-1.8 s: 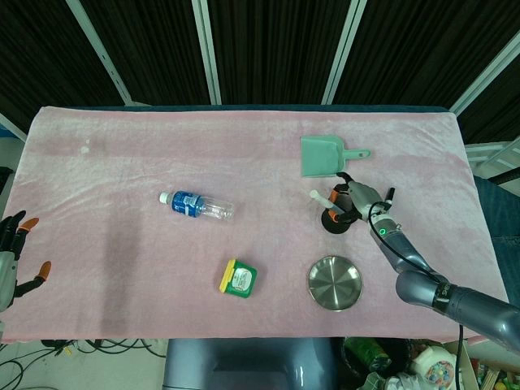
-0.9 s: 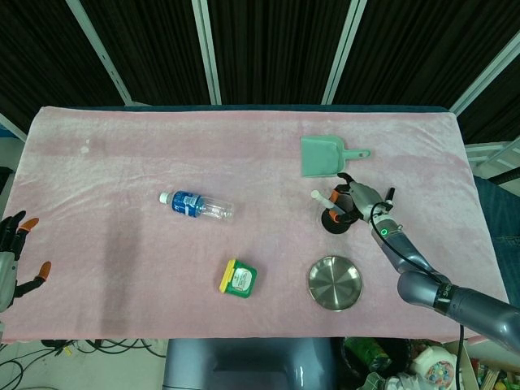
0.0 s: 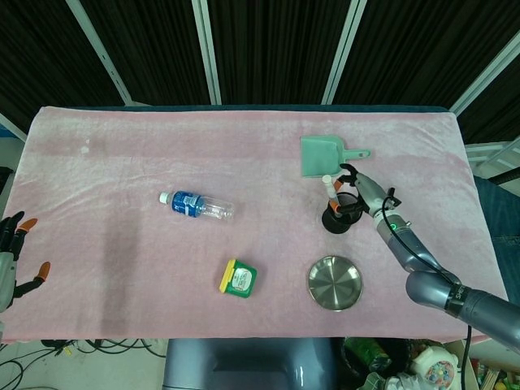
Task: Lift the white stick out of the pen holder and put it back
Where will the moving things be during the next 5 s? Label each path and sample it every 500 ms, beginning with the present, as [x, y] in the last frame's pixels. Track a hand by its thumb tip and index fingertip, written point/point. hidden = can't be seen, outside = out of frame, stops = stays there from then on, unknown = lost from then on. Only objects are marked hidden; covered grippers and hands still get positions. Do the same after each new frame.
white stick: [332, 195] [322, 178] [320, 160] [334, 159] [336, 173] [340, 173] [338, 162] [341, 152] [332, 171] [347, 174] [346, 165]
right robot hand: [330, 202]/[335, 190] [318, 186]/[321, 174] [314, 170]/[315, 157] [326, 170]/[324, 155] [335, 180]/[331, 166] [343, 176]/[340, 164] [334, 169]/[332, 155] [333, 162]/[330, 147] [331, 177]/[328, 164] [348, 179]/[347, 168] [343, 172]/[346, 161]

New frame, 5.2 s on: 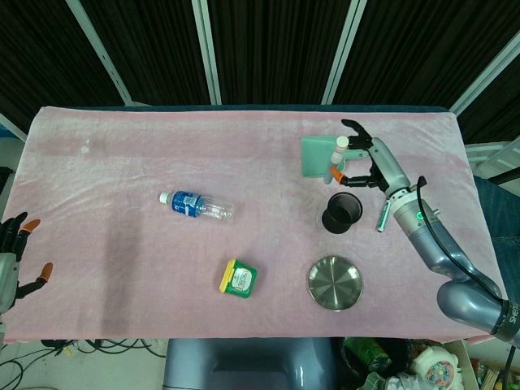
white stick: [336, 160] [307, 178] [350, 163] [351, 159] [318, 170] [328, 177] [340, 181] [349, 185] [352, 191] [350, 197] [347, 202]
right robot hand: [332, 168]/[336, 158] [300, 189]/[299, 175] [345, 172]/[345, 159] [347, 166]/[349, 153] [313, 179]/[313, 165] [325, 186]/[326, 174] [338, 189]/[341, 178] [347, 192]/[350, 181] [350, 198]/[352, 185] [348, 204]/[351, 190] [344, 209]/[348, 196]

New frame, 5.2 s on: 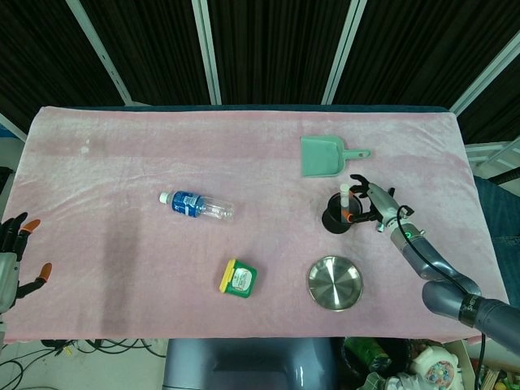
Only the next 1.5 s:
right robot hand: [343, 212]/[347, 198] [338, 215]/[338, 206] [340, 214]/[336, 202] [344, 204]/[340, 189]

